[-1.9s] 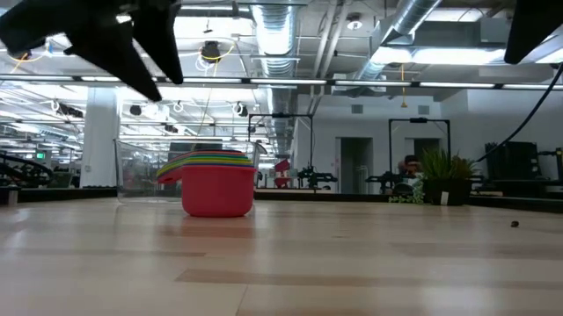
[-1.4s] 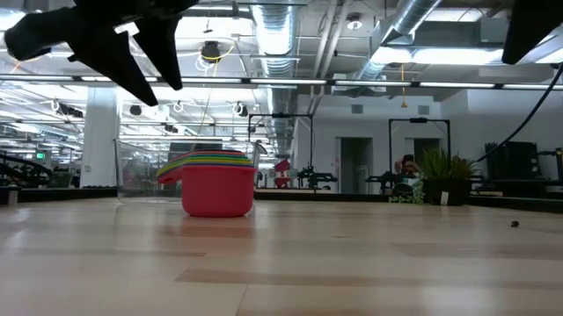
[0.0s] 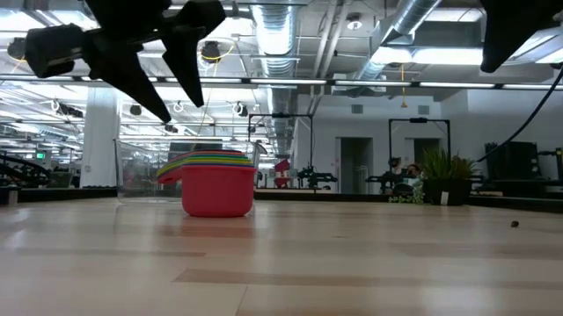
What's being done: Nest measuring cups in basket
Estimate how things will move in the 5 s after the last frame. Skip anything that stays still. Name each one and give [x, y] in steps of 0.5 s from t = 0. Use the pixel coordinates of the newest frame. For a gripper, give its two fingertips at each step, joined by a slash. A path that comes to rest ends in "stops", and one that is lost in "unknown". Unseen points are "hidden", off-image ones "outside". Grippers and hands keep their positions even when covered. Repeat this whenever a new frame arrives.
stack of colorful measuring cups: [214, 181] [214, 181] [214, 181] [215, 181] [220, 182] [222, 182] [222, 182] [220, 179] [218, 171] [215, 135] [212, 91]
robot's left gripper: [198, 107]/[168, 121] [216, 124]/[187, 138] [219, 146]/[193, 160] [213, 151]/[191, 164] [214, 171]/[192, 185] [223, 180]/[207, 191] [218, 184]/[211, 189] [221, 179]/[215, 183] [221, 165]/[215, 169] [228, 128]/[223, 130] [218, 84]/[214, 86]
robot's right gripper: [484, 70]/[486, 70] [488, 69]/[489, 69] [498, 68]/[500, 68] [498, 68]/[499, 68] [498, 68]/[499, 68] [502, 68]/[503, 69] [505, 69]/[507, 69] [503, 68]/[504, 68] [521, 60]/[522, 60] stops

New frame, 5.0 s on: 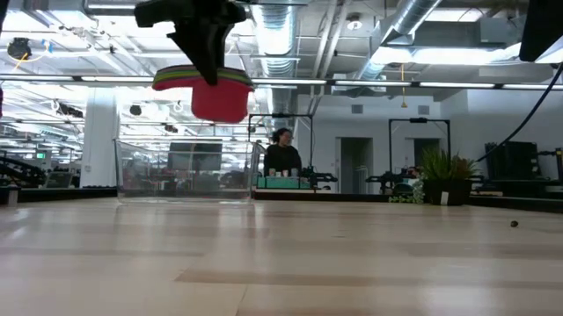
stack of colorful measuring cups: [212, 91] [211, 120] [212, 162] [210, 171] [208, 176] stops
robot's left gripper: [218, 84]/[214, 86] [220, 108]/[218, 109] [218, 150]/[215, 151] [210, 165]/[206, 168] [208, 165]/[205, 167] [208, 163]/[205, 165] [210, 160]/[203, 164] [204, 119]/[202, 121] [159, 65]/[156, 52] [174, 49]/[162, 16] [190, 94]/[186, 74]
robot's right gripper: [525, 58]/[526, 59] [522, 56]/[524, 57] [522, 56]/[523, 57] [521, 54]/[523, 56] [521, 54]/[523, 55] [520, 54]/[522, 55] [520, 53]/[521, 55] [521, 54]/[522, 56] outside outside [423, 37]/[421, 41]

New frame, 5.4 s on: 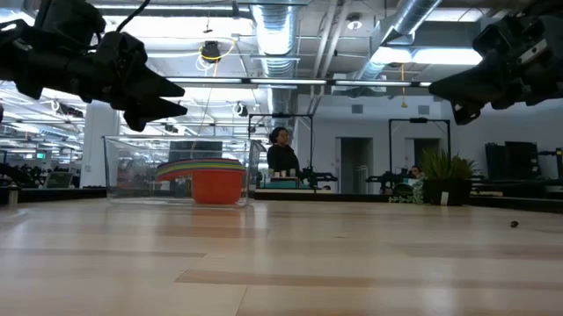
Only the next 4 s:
robot's left gripper: [187, 111]/[185, 95] [179, 129]/[178, 116] [168, 116]/[164, 101] [147, 102]/[137, 84] stops
robot's right gripper: [430, 85]/[427, 87] [429, 113]/[427, 114] [430, 117]/[428, 118] [432, 112]/[431, 113] stops

